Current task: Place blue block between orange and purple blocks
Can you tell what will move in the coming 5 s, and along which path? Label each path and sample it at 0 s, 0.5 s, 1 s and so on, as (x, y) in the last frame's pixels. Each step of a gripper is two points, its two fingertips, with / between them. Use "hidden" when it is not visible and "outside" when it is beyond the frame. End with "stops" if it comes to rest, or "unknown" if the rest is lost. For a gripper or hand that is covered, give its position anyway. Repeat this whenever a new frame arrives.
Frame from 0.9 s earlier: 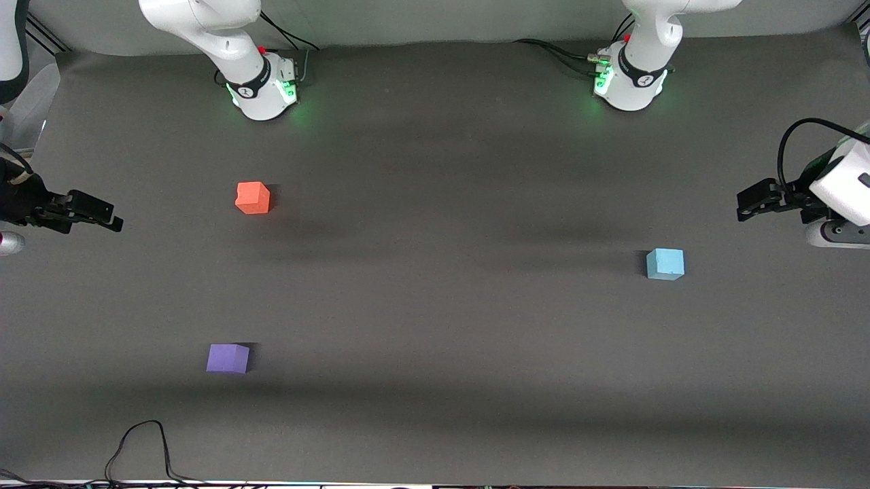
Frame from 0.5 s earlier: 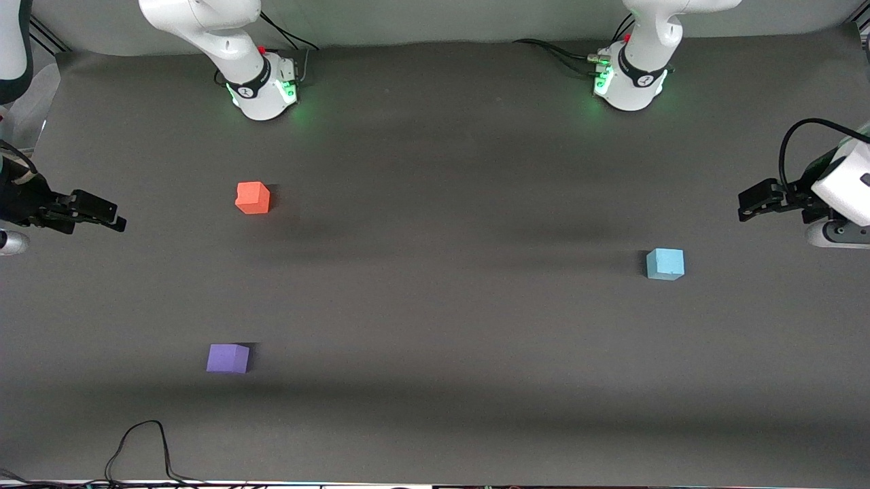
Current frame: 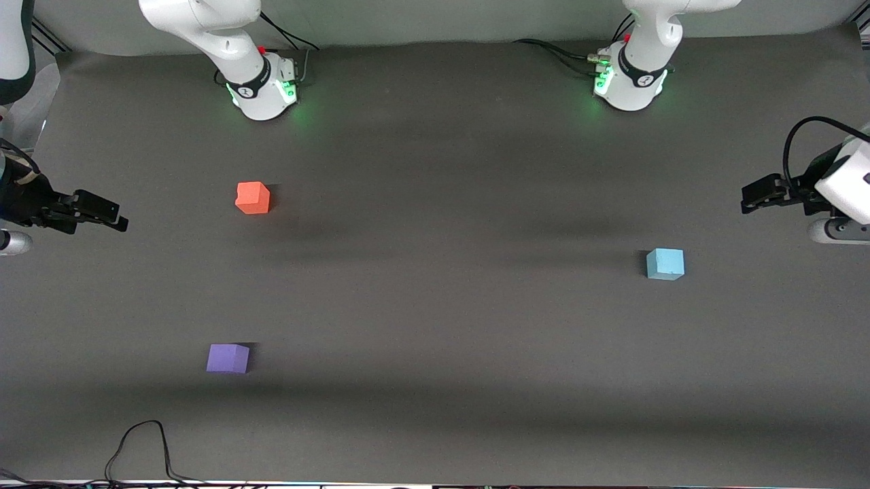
light blue block: (665, 264) (665, 264) (665, 264) (665, 264) (665, 264) (660, 263) (620, 258) (496, 238) (469, 244) (458, 250) (458, 250)
robot's left gripper: (746, 208)/(804, 209) (706, 230)/(755, 236) (670, 249)/(711, 257) (655, 261)/(692, 269) (652, 263)/(682, 270) (661, 265)/(685, 270) (613, 258)/(638, 259) (481, 237)/(504, 236) (446, 249)/(467, 248) (446, 253)/(481, 251) (537, 254)/(581, 257)
robot's right gripper: (78, 229)/(125, 227) (79, 230)/(126, 228) (86, 233)/(132, 231) (103, 234)/(149, 230) (145, 226)/(191, 226) (191, 218)/(238, 218) (251, 203)/(298, 202) (280, 215)/(326, 213) (284, 219)/(329, 217) (298, 216)/(344, 212) (334, 216)/(377, 211)

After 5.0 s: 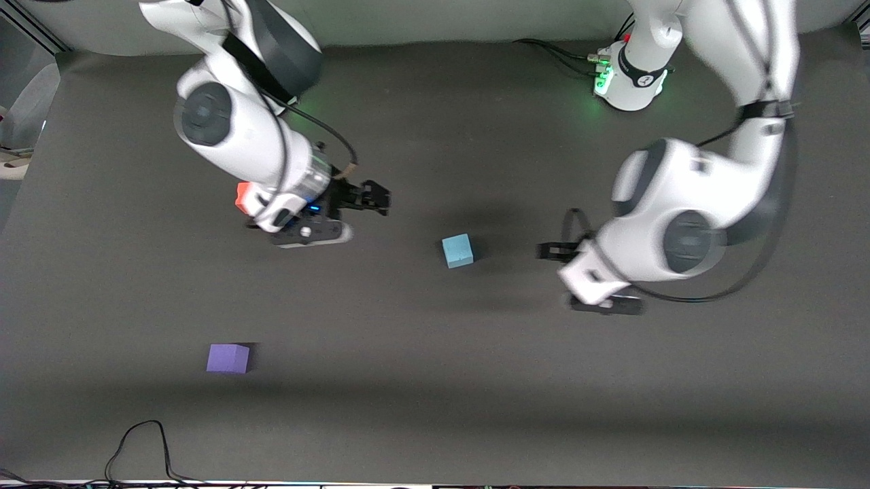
light blue block: (458, 250) (458, 250) (458, 250) (458, 250) (437, 254) (383, 263) (329, 273) (261, 276) (230, 266) (236, 269) (238, 270)
robot's left gripper: (545, 254)/(589, 258) (705, 247)/(754, 251) (777, 218)/(836, 220) (771, 201)/(832, 203) (754, 193)/(815, 195) (752, 190)/(813, 192) (748, 191)/(809, 193) stops
robot's right gripper: (339, 216)/(382, 211) (414, 229)/(452, 227) (438, 238)/(474, 235) (440, 247)/(472, 244) (447, 251)/(469, 249) (411, 265)/(435, 266) (342, 267)/(366, 268) (245, 272)/(268, 271) (219, 261)/(240, 263) (227, 266)/(247, 268) (221, 264)/(252, 268)

